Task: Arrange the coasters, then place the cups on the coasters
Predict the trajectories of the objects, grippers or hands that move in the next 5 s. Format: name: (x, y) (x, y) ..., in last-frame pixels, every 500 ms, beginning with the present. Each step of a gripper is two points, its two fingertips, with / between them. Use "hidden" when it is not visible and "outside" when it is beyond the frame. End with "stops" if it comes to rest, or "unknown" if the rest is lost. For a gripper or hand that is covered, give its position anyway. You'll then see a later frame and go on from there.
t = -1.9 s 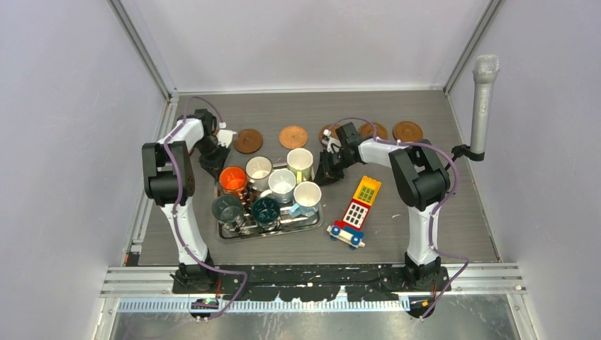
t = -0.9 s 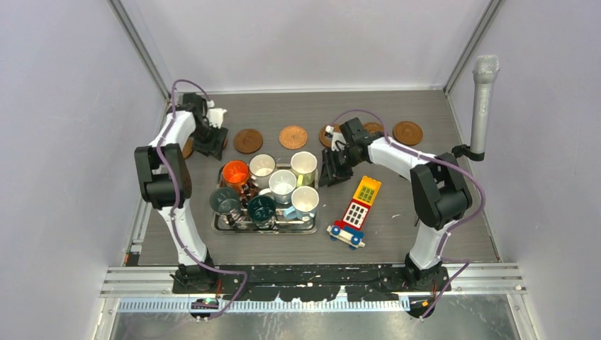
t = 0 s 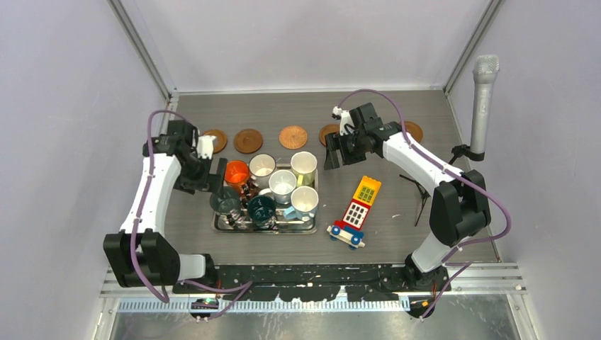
robot's left gripper: (194, 192)/(222, 195) (201, 196)/(228, 203) (208, 192)/(231, 203) (205, 199)/(228, 214) (201, 180)/(220, 196) (209, 168)/(226, 184) (210, 191)/(231, 202) (204, 197)/(226, 207) (207, 196)/(230, 203) (208, 199)/(231, 208) (203, 190)/(225, 202)

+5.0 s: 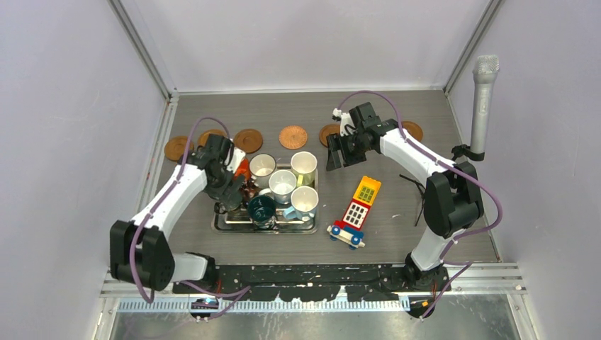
dark grey mug: (228, 196) (228, 196) (229, 196) (229, 196) (227, 194) (226, 181) (218, 157) (201, 148) (185, 138) (174, 133) (175, 136)
robot's left gripper: (203, 189)/(225, 202) (205, 195)/(229, 210) (207, 202)/(221, 212) (210, 206)/(217, 210) (213, 210)/(216, 212) (209, 209)/(212, 212) (204, 154)/(209, 156) (172, 130)/(176, 131) (154, 132)/(158, 132) (169, 144)/(172, 144) (167, 144)/(171, 145)
robot's right gripper: (328, 169)/(343, 165) (328, 169)/(343, 165) (328, 169)/(343, 166) (328, 170)/(343, 166) (329, 169)/(343, 165) (326, 167)/(340, 163) (326, 159)/(341, 154) (329, 144)/(351, 137) stops

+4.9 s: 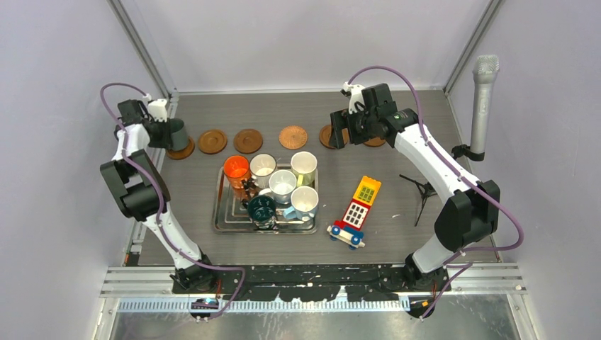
robot's left gripper: (167, 143)/(171, 144) (167, 148)/(171, 149) (163, 152)/(171, 153) (145, 140)/(165, 143) (183, 158)/(199, 170) (228, 191)/(228, 210) (245, 197)/(242, 214) (246, 205)/(244, 216) (249, 213)/(248, 222) (250, 216)/(250, 220) (249, 218)/(249, 222)
robot's right gripper: (330, 144)/(351, 137) (330, 144)/(351, 137) (329, 144)/(350, 138) (329, 145)/(349, 138) (326, 147)/(346, 140) (325, 152)/(344, 145) stops

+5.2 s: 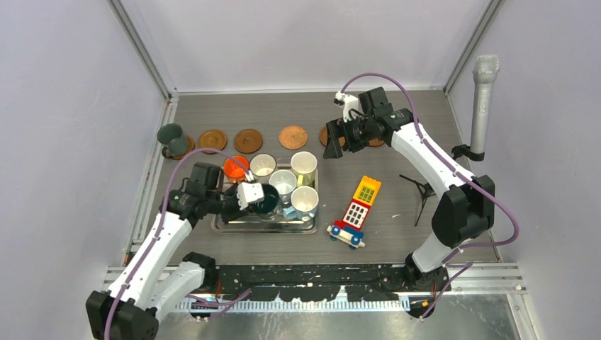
dark teal mug: (264, 199) (266, 142) (215, 115) (205, 118) (206, 126) (206, 129) (207, 131) stops
robot's left gripper: (249, 209)/(250, 213) (250, 157)/(253, 160) (207, 134)/(211, 134) (198, 135)/(202, 136) (199, 141)/(202, 142) (201, 145)/(204, 146) (199, 148)/(204, 149) (196, 149)/(207, 152) (188, 151)/(213, 157) (216, 181)/(242, 184) (220, 176)/(246, 178)

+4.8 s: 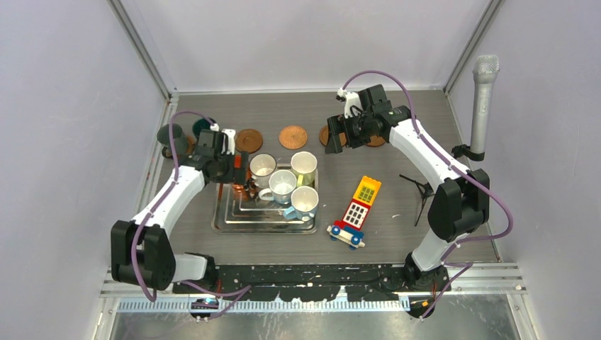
orange mug: (239, 172) (239, 173) (239, 174) (239, 173) (238, 170) (238, 157) (241, 118) (245, 123) (246, 128) stops
robot's left gripper: (218, 177)/(245, 180) (220, 178)/(246, 180) (215, 181)/(236, 187) (226, 186)/(237, 190) (228, 189)/(232, 190) (226, 176)/(230, 177) (229, 135)/(233, 136) (235, 139)/(239, 140) (236, 143)/(239, 144) stops

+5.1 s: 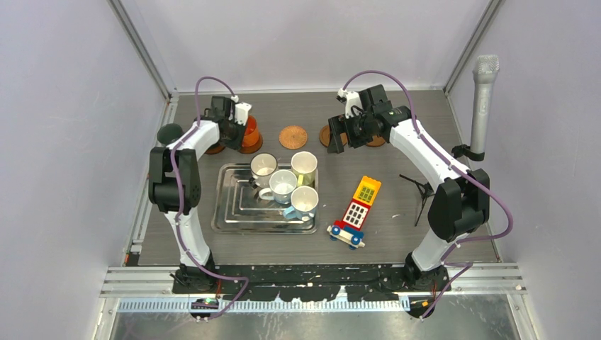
robot's left gripper: (237, 146)/(240, 148) (235, 147)/(241, 149) (221, 138)/(240, 145) (224, 164)/(242, 174) (237, 177)/(249, 186) (240, 177)/(254, 186) (246, 179)/(258, 186) (250, 182)/(258, 186) (254, 184)/(256, 185) (251, 180)/(254, 182) (250, 178)/(253, 180)
robot's right gripper: (329, 151)/(348, 144) (329, 151)/(348, 144) (329, 151)/(348, 144) (337, 152)/(356, 145) (346, 152)/(366, 146) (353, 150)/(373, 145) stops

